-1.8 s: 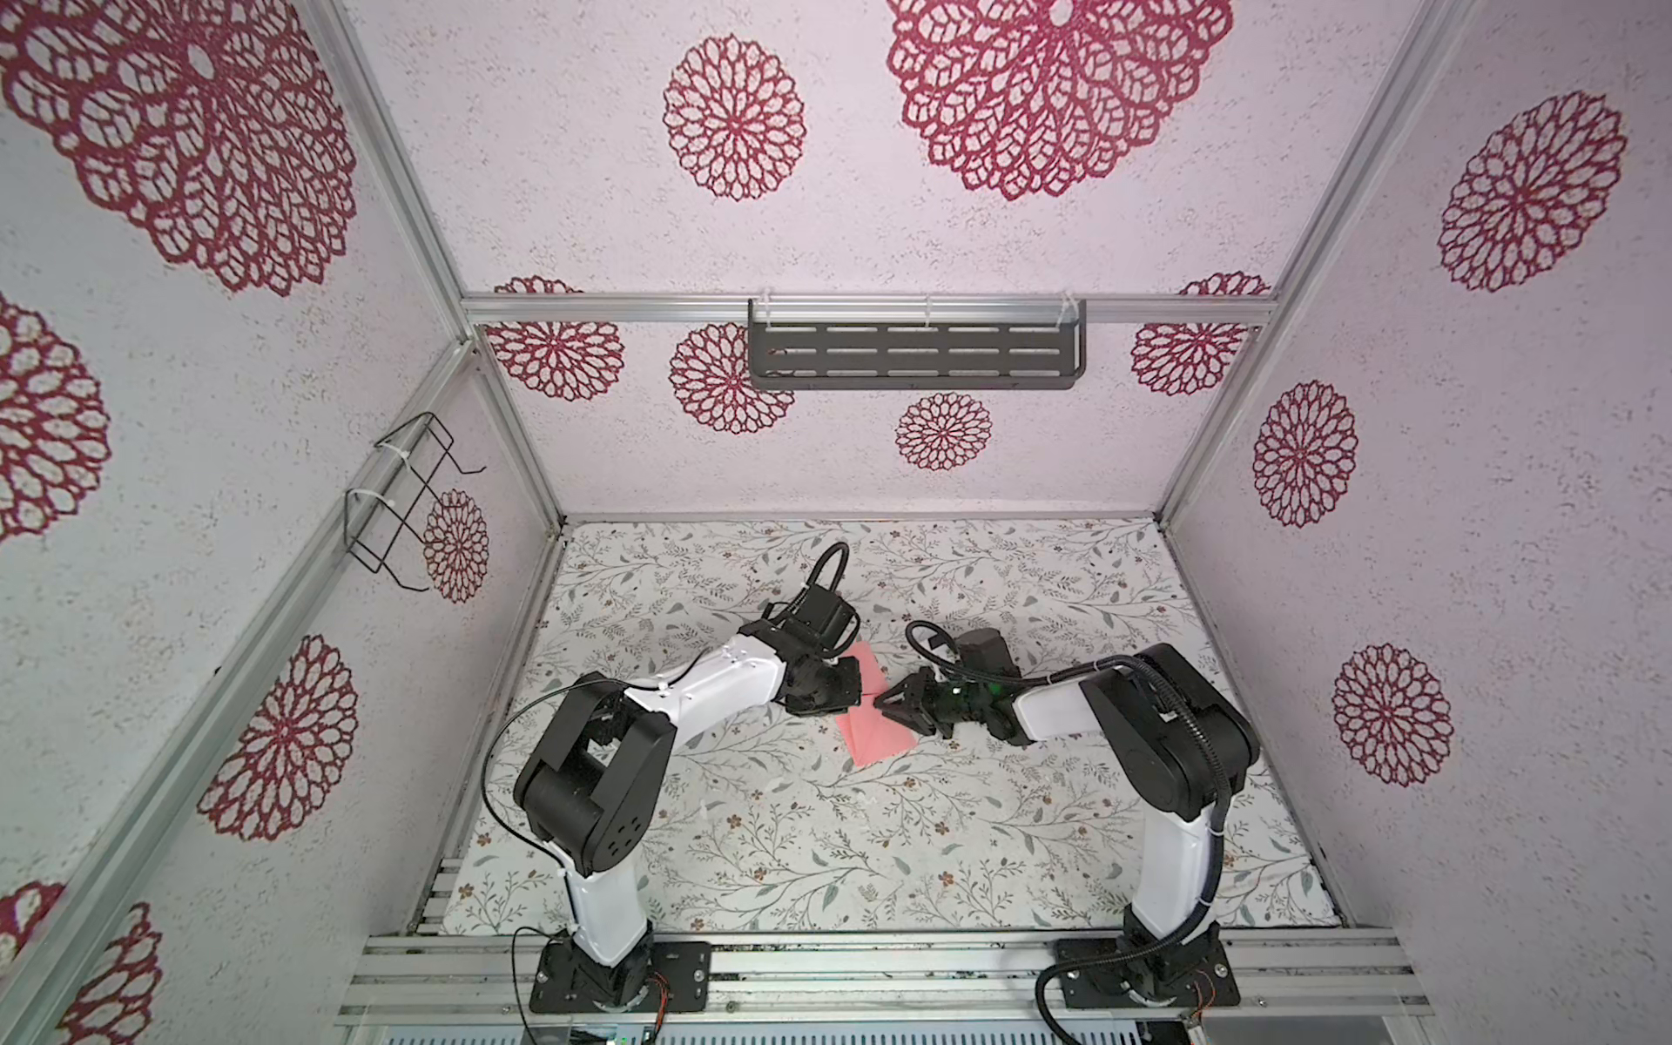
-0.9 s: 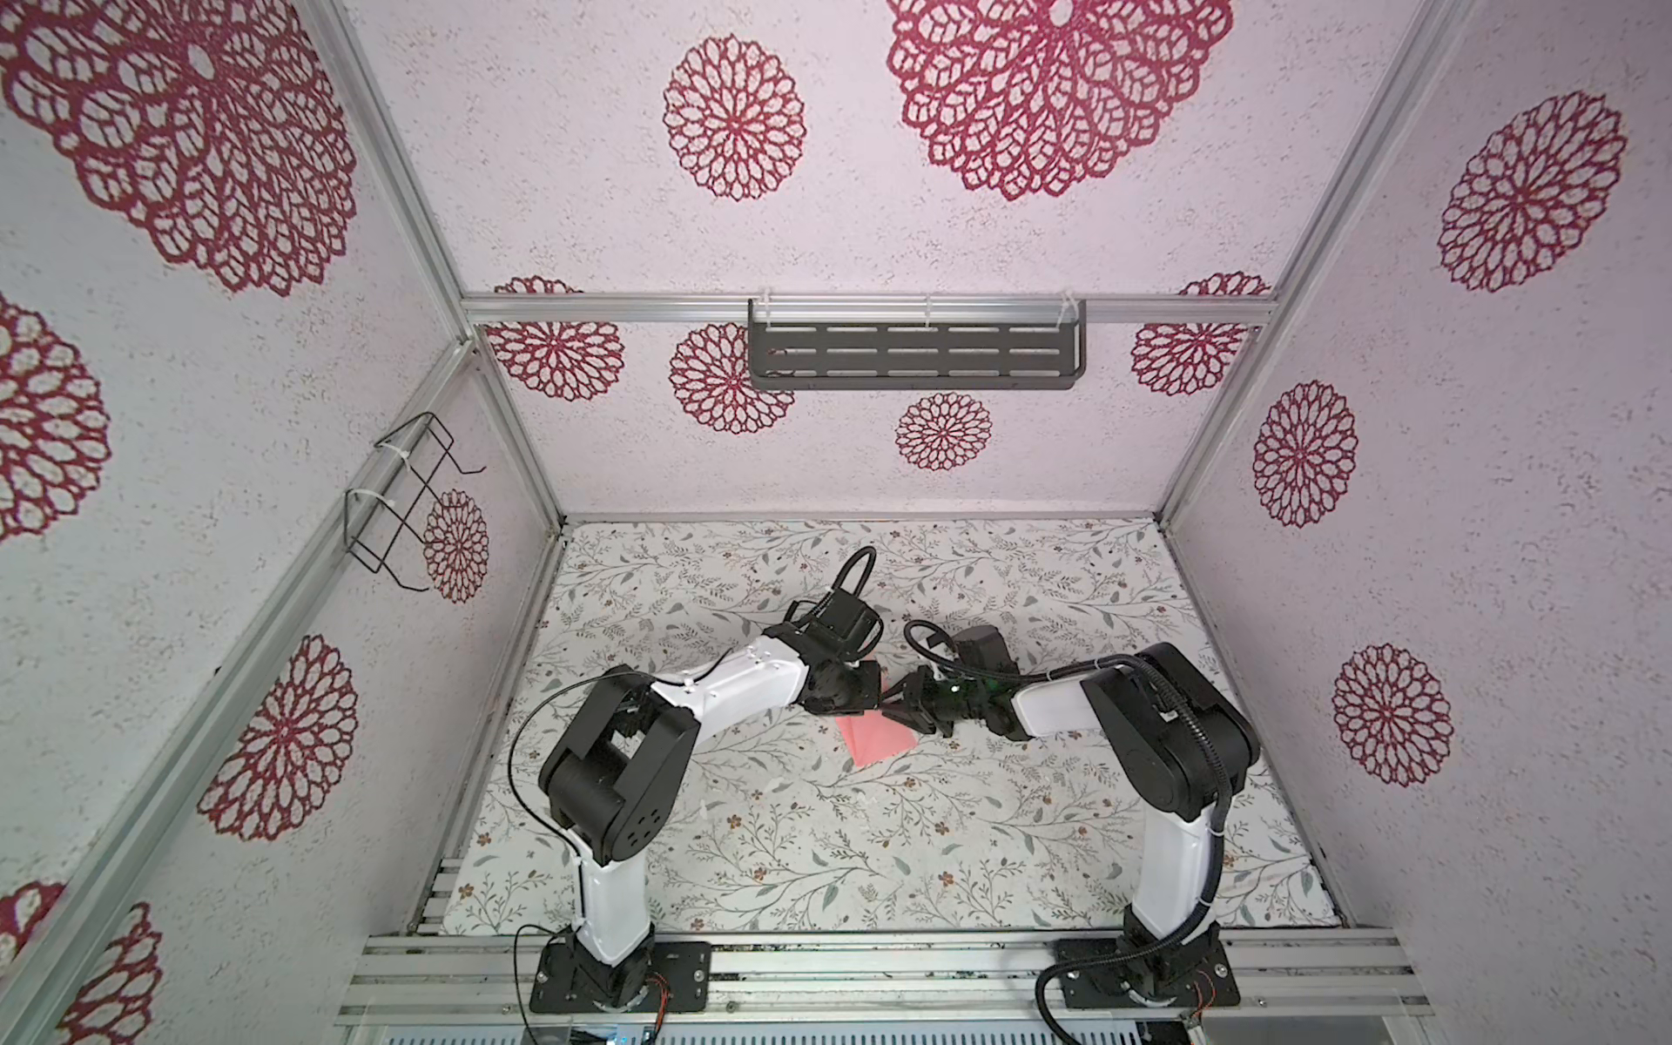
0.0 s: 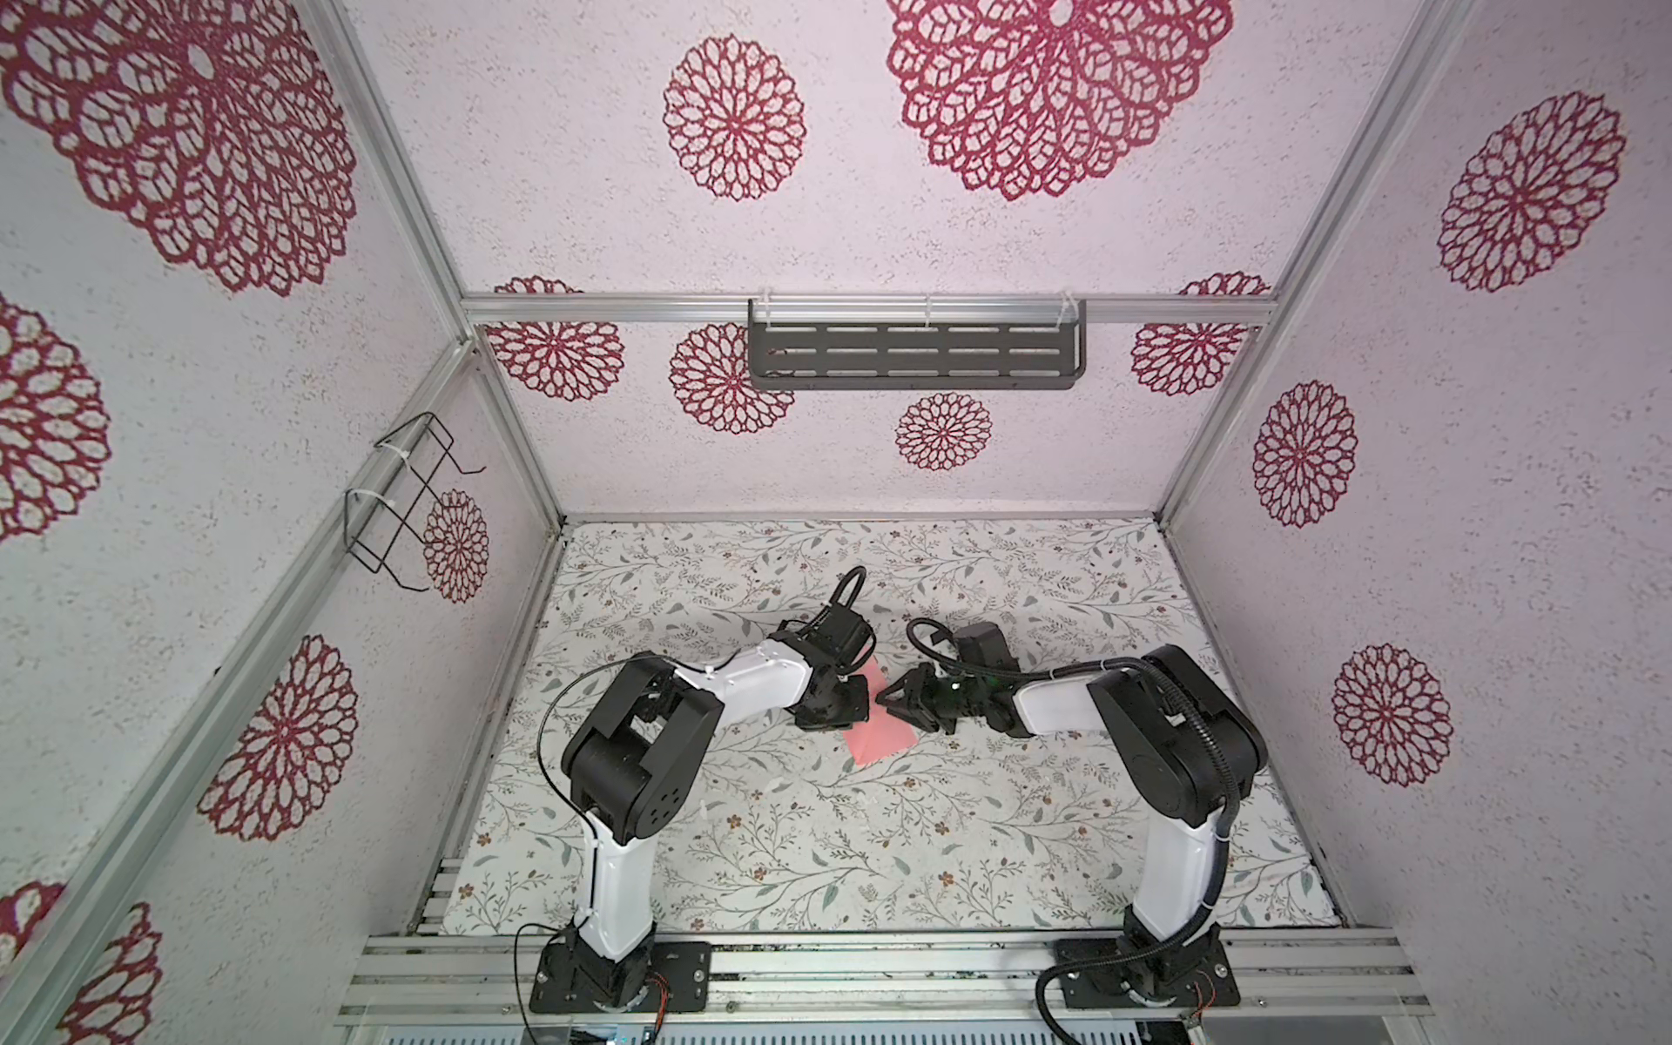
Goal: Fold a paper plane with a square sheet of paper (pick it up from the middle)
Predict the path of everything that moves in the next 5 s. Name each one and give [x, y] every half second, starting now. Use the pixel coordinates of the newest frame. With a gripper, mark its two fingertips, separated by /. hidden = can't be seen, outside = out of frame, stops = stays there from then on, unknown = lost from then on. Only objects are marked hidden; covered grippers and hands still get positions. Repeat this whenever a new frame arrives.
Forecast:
pink paper sheet: [867, 705] [867, 703] [867, 703] [867, 703] [866, 702] [862, 700] [858, 684] [843, 645] [832, 627] [832, 624] [820, 643]
robot's left gripper: [846, 720]/[848, 720] [846, 721]/[848, 721] [846, 721]/[847, 720] [846, 721]/[847, 720] [846, 721]/[847, 720] [846, 721]/[847, 720] [816, 707]/[835, 694] [808, 703]/[836, 669] [829, 659]/[839, 645] [830, 646]/[831, 644] [783, 648]/[785, 648]
robot's right gripper: [878, 699]/[888, 708] [869, 698]/[880, 709] [871, 709]/[882, 719] [864, 720]/[875, 730] [861, 718]/[871, 728] [859, 711]/[865, 718] [861, 707]/[861, 707] [842, 647]/[843, 648] [837, 634]/[838, 636] [837, 636]/[839, 641] [899, 606]/[926, 624]

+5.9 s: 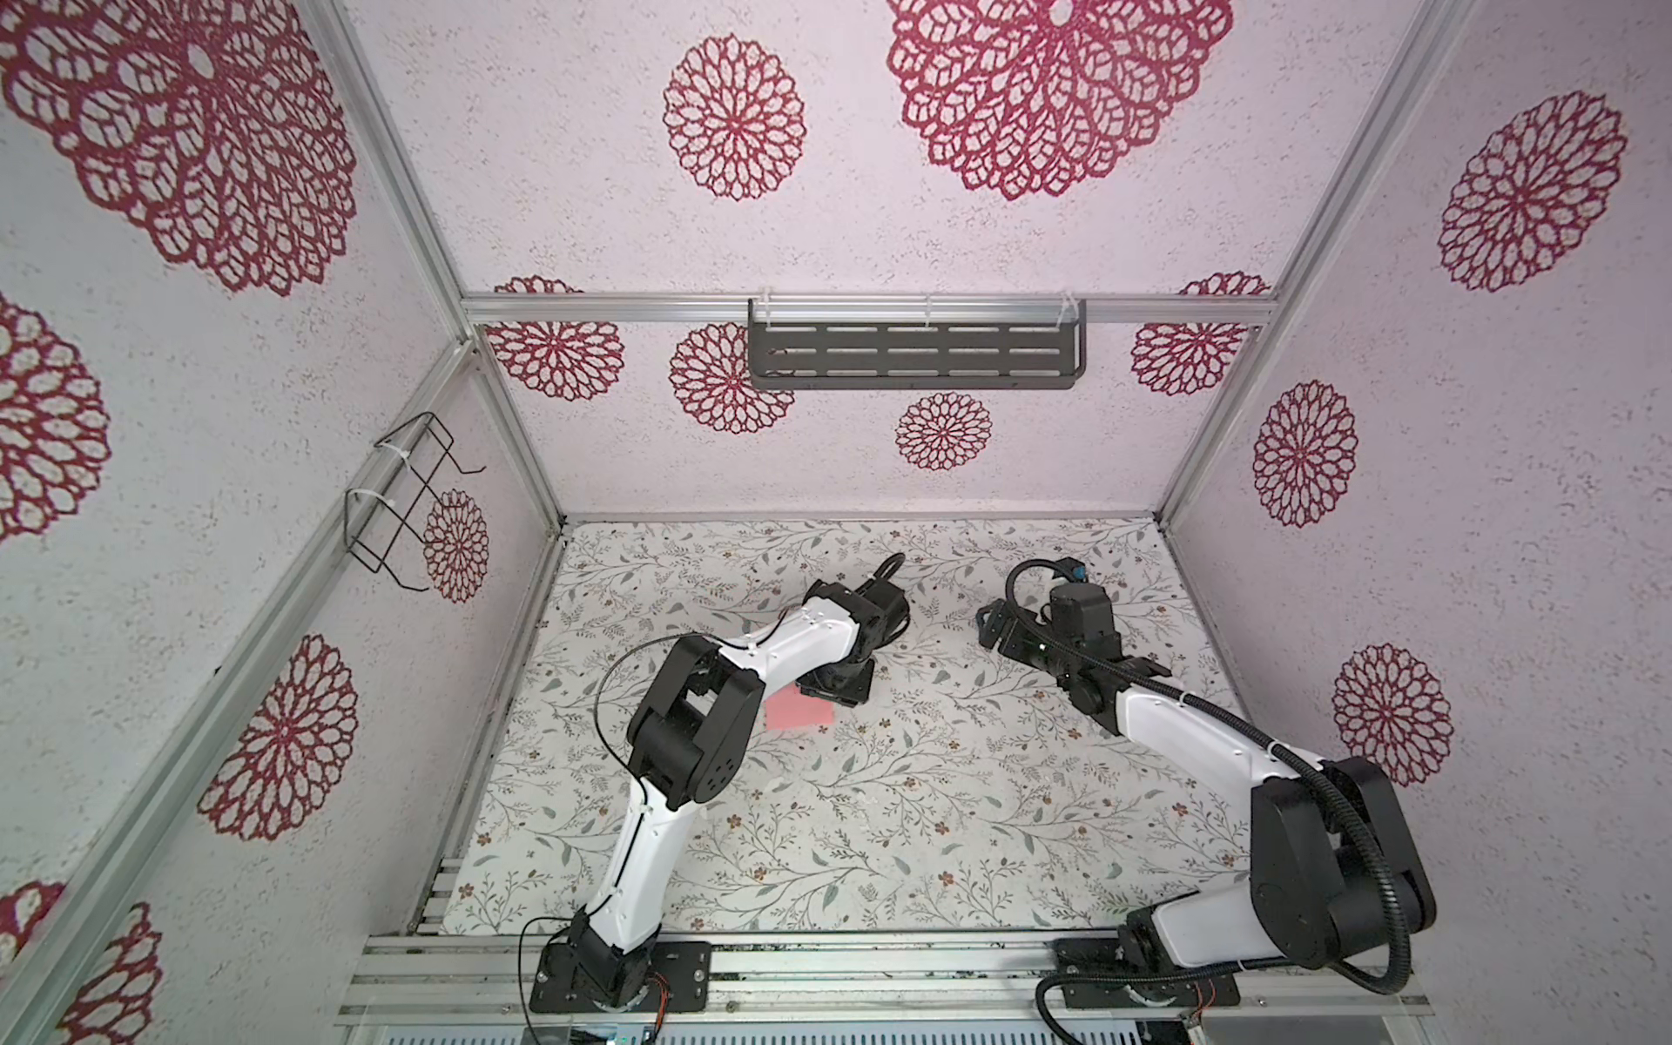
pink paper sheet: [797, 677] [797, 674] [797, 674] [834, 689] stops
robot's left gripper: [812, 691]/[835, 697] [713, 662]/[768, 638] [677, 694]/[728, 657] [700, 698]/[748, 661] [759, 728]/[803, 690] [786, 727]/[814, 698] [809, 724]/[826, 704] [826, 712]/[839, 697] stops
robot's right gripper: [979, 614]/[1027, 633] [863, 650]/[889, 654] [786, 673]/[804, 674] [826, 698]/[843, 697] [843, 683]/[859, 684] [855, 681]/[869, 683] [857, 679]/[871, 682] [858, 678]/[871, 681] [852, 676]/[875, 677] [859, 722]/[881, 695] [834, 740]/[845, 713]

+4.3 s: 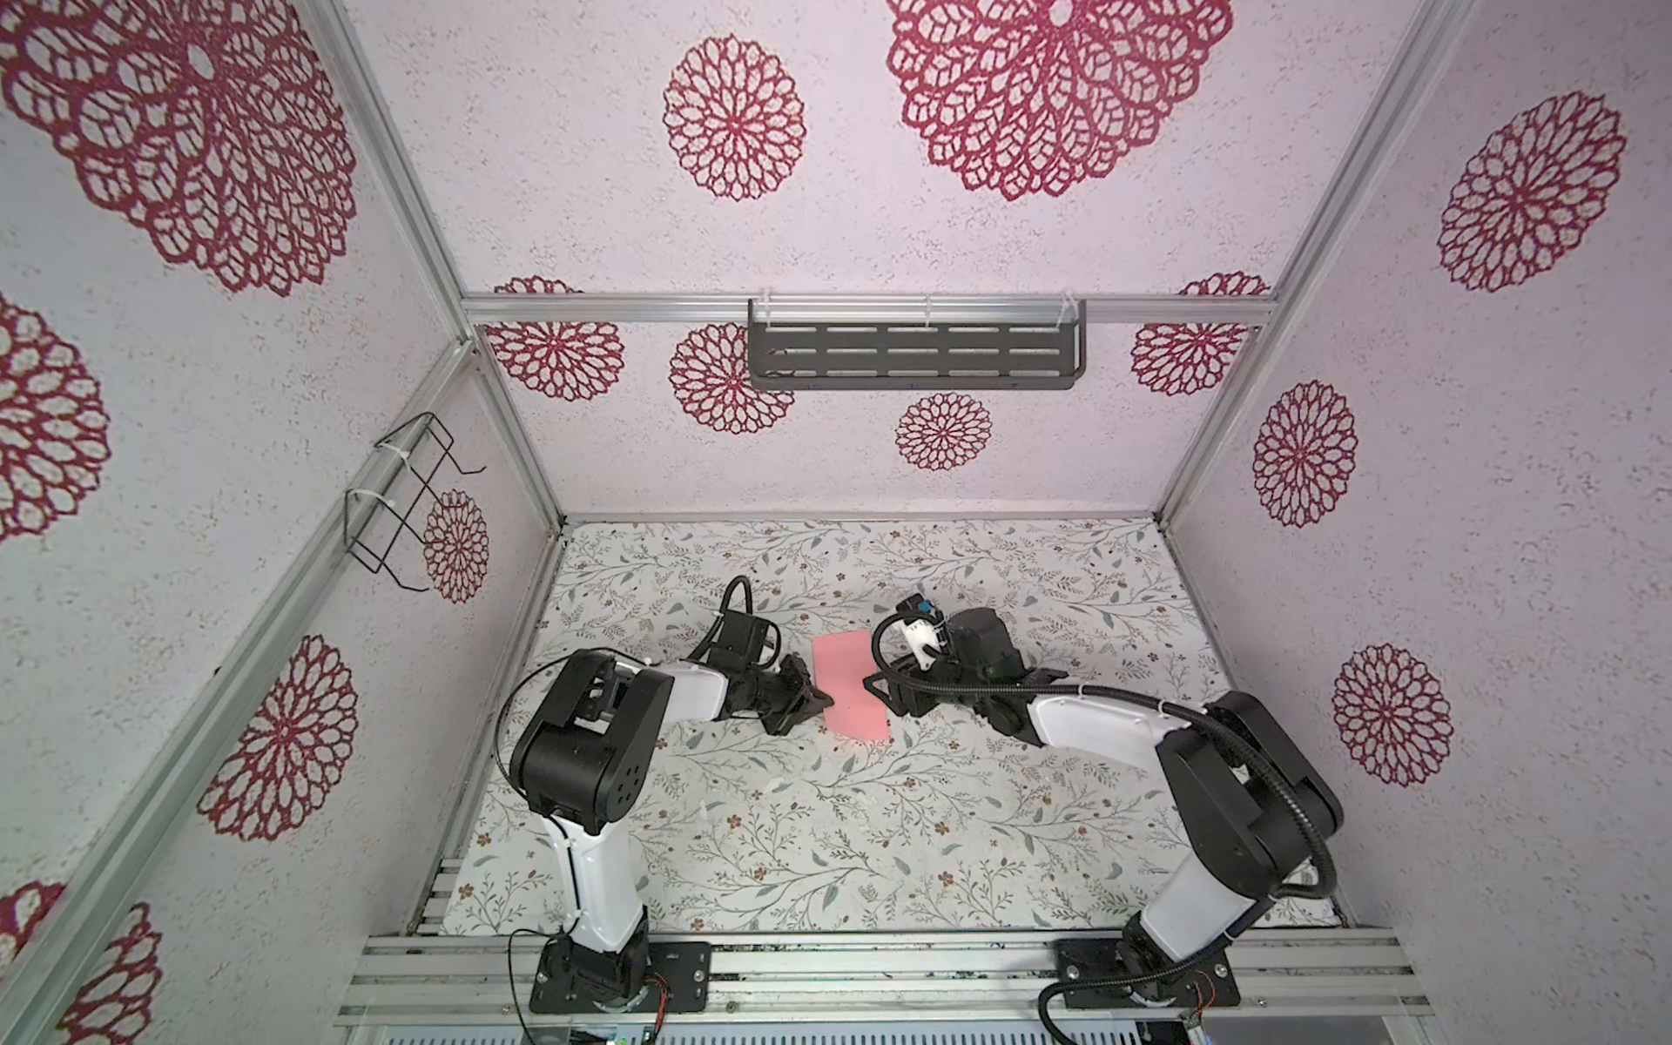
pink paper sheet: [849, 684] [847, 684] [846, 684] [831, 695] [823, 711] [823, 721] stops
robot's left gripper: [831, 703]/[831, 702] [831, 703]/[832, 701] [831, 703]/[831, 702] [785, 687]/[796, 669] [808, 680]/[818, 671] [806, 701]/[811, 698] stops
robot's right gripper: [864, 685]/[890, 669] [839, 741]/[852, 712] [839, 726]/[843, 715] [835, 734]/[835, 733] [822, 745]/[822, 744] [815, 755]/[815, 754] [816, 742]/[817, 742] stops

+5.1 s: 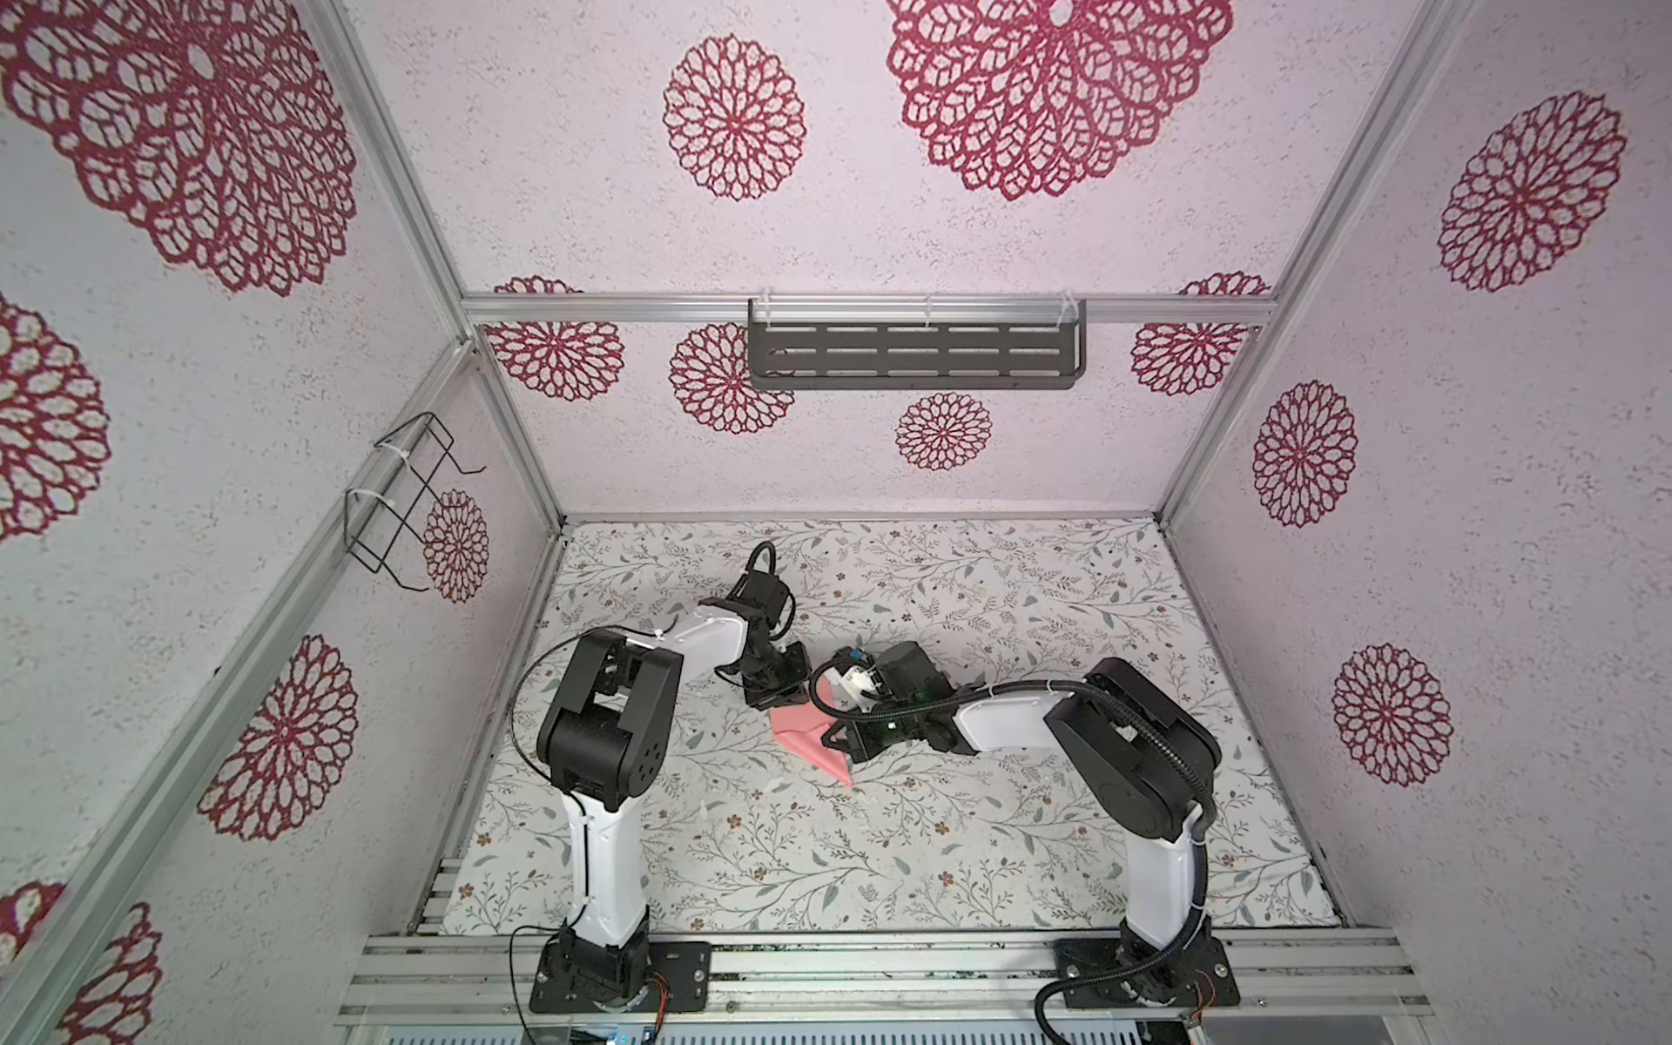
robot's left gripper: [806, 701]/[810, 699] [806, 701]/[809, 699] [793, 686]/[805, 679] [800, 716]/[806, 709] [805, 728]/[809, 725] [799, 742]/[802, 740] [798, 742]/[800, 739] [797, 741]/[798, 740] [797, 738]/[800, 735] stops
robot's right gripper: [824, 741]/[825, 740] [827, 741]/[828, 741] [826, 740]/[827, 740] [822, 741]/[823, 741] [818, 740]/[819, 739] [814, 741]/[818, 739] [813, 741]/[816, 739] [819, 706]/[826, 703] [827, 752]/[843, 740] stops

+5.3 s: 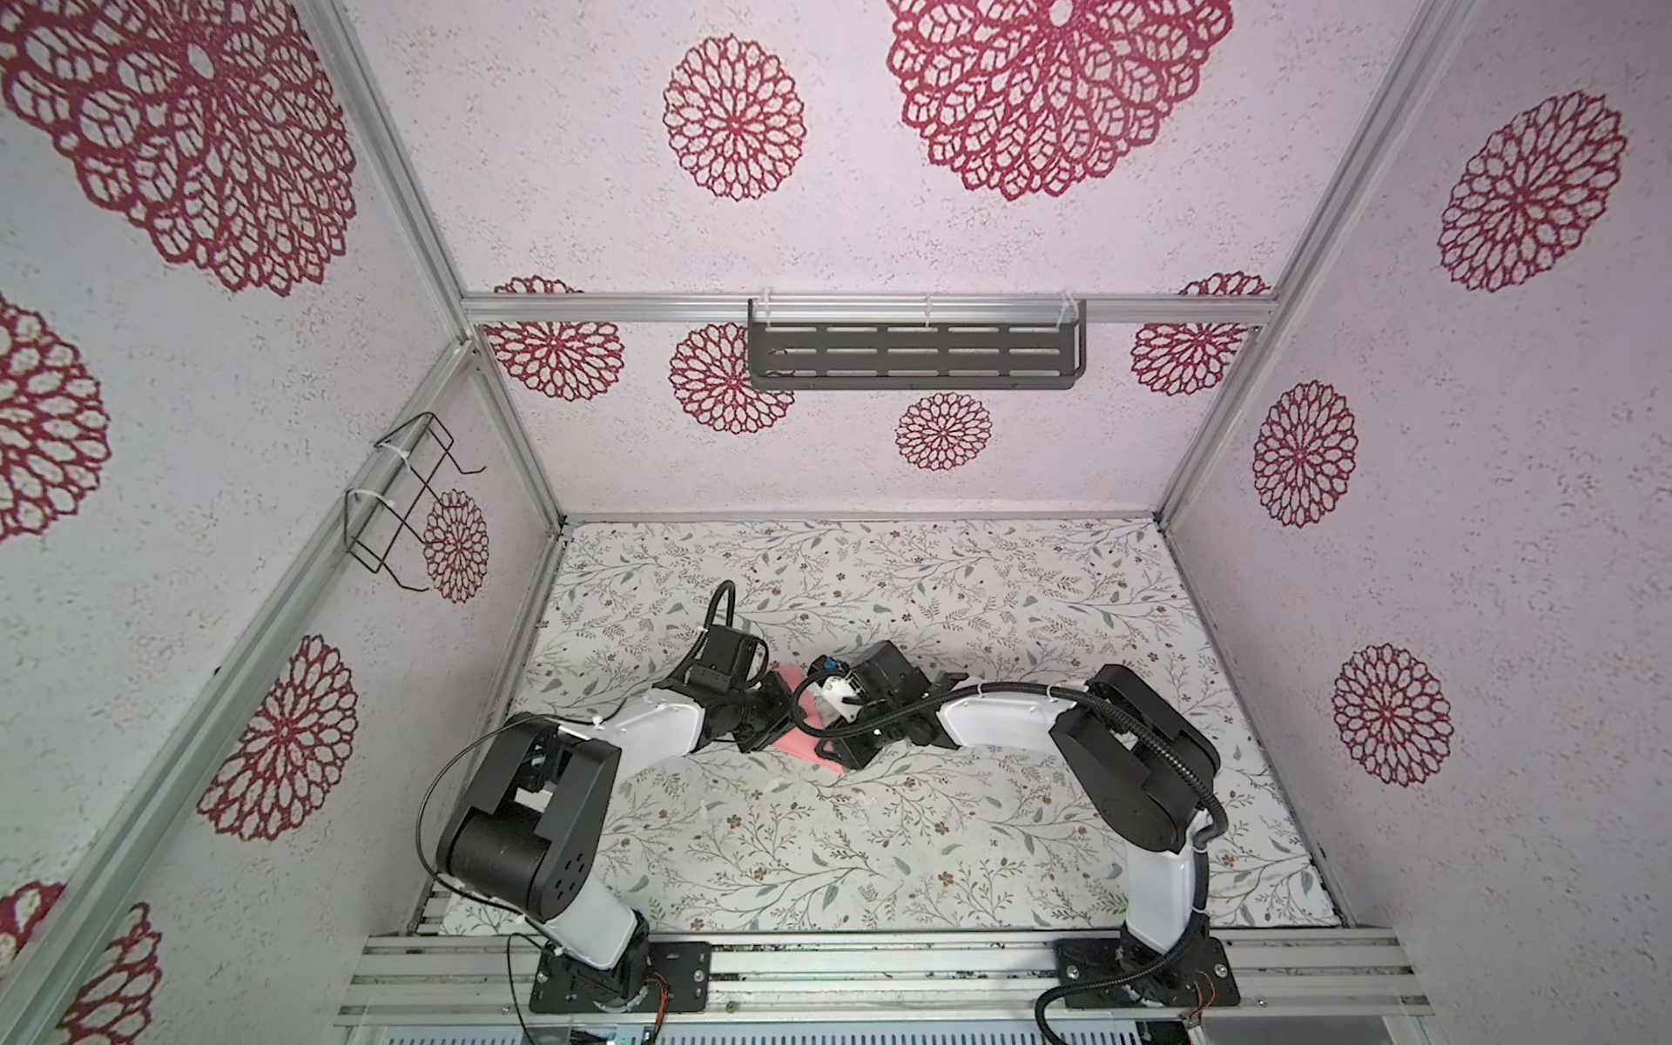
robot's left gripper: [802, 719]/[806, 715] [798, 735]/[802, 732] [795, 741]/[799, 738] [792, 743]/[795, 740] [793, 742]/[795, 739] [795, 738]/[797, 736] [795, 738]/[798, 735] [795, 737]/[798, 734] [788, 732]/[797, 726] [775, 739]/[784, 732] [758, 738]/[767, 732]
robot's right gripper: [818, 754]/[831, 742] [816, 750]/[828, 740] [815, 748]/[826, 738] [814, 747]/[825, 738] [826, 720]/[837, 718] [818, 755]/[819, 755] stops

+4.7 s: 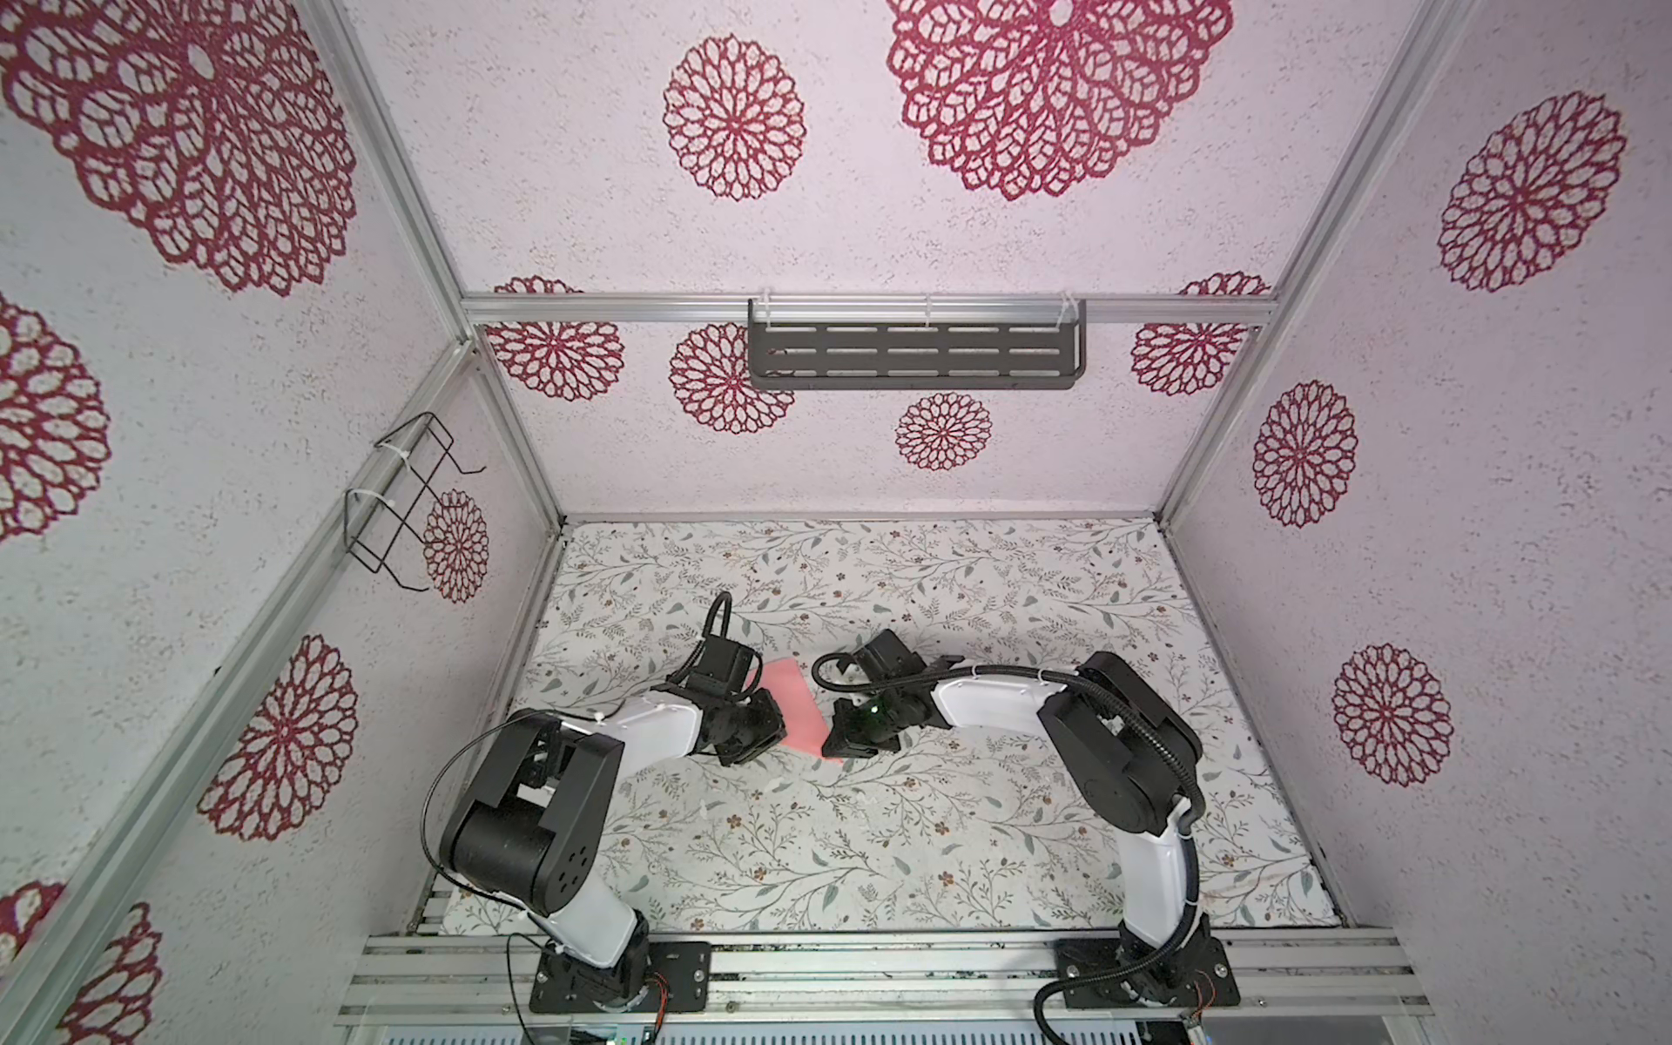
robot's left gripper: [774, 739]/[782, 733] [739, 738]/[746, 734] [783, 725]/[786, 724] [775, 737]/[777, 736] stops

